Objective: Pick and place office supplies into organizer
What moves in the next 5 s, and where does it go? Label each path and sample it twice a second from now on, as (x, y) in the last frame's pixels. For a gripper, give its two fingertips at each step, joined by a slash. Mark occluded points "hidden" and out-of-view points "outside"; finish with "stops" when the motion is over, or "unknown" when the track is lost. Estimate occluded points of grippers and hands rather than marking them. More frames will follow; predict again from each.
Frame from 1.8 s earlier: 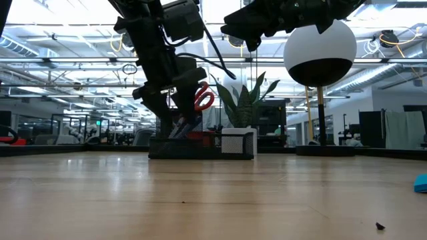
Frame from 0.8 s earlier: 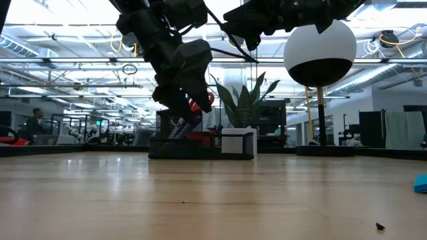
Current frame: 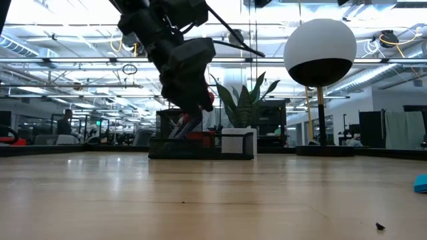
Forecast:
blue sticky note pad: (424, 183) (424, 183) (424, 183) (424, 183) (424, 183) (424, 183) (424, 183) (425, 184) (426, 187) (415, 172) (395, 141)
robot's left gripper: (201, 117)/(211, 109) (204, 115)/(214, 105) (234, 83)/(235, 70) (232, 85)/(231, 81) (206, 49)/(209, 44) (178, 39)/(181, 38) (162, 21)/(170, 14) (157, 24)/(164, 17) stops
robot's right gripper: outside outside outside outside outside (364, 4)/(357, 28) outside outside outside outside outside

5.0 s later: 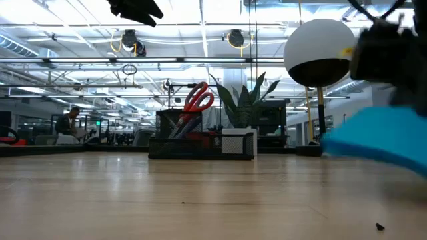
blue sticky note pad: (394, 139) (280, 108) (231, 96) (221, 112) (212, 129) (220, 124) (230, 127) (229, 135) (229, 142) (227, 151) (227, 152)
robot's right gripper: (419, 104)/(419, 104) (282, 79)/(282, 79) (245, 81)/(245, 81) (244, 93)/(244, 93) (227, 125)/(227, 125) (229, 106)/(229, 106) (243, 119)/(243, 119) (240, 123)/(240, 124) (238, 120)/(240, 125) (231, 93)/(235, 104) (228, 86)/(231, 98)

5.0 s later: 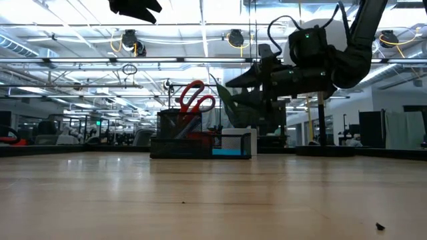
robot's left gripper: (156, 22)/(161, 11) (157, 21)/(161, 9) (177, 16)/outside (173, 31)/(176, 18) (161, 10)/outside outside outside outside outside outside outside
robot's right gripper: (228, 86)/(231, 98) (227, 73)/(229, 85) (228, 56)/(226, 69) (235, 39)/(234, 51) outside/(251, 12) outside outside outside outside outside outside

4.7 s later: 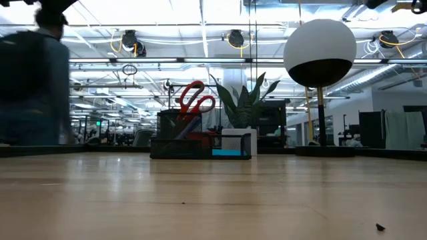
robot's left gripper: outside outside outside outside (103, 24)/outside (107, 56)/(87, 44) (108, 62)/(89, 52) stops
robot's right gripper: outside outside outside outside outside (357, 31)/(339, 41) (358, 51)/(340, 58) stops

